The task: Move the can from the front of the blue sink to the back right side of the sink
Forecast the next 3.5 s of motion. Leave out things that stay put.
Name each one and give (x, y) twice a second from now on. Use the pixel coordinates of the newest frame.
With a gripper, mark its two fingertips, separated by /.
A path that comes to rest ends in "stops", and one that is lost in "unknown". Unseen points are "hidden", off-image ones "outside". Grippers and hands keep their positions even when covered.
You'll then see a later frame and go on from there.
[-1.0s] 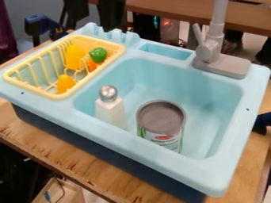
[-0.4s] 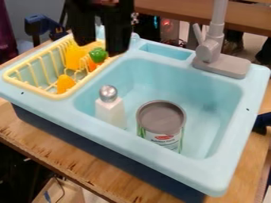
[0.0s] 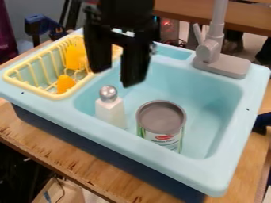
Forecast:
tin can with gray lid: (160, 129) (160, 129) (160, 129) (163, 128) (168, 127) (174, 115) (177, 109) (179, 109)
black robot gripper: (102, 70)/(131, 85) (110, 89)/(139, 107) (118, 108)/(146, 128) (126, 118)/(154, 139) (134, 123)/(163, 143) (142, 111)/(171, 126) (155, 92)/(181, 104) (148, 76)/(174, 88)

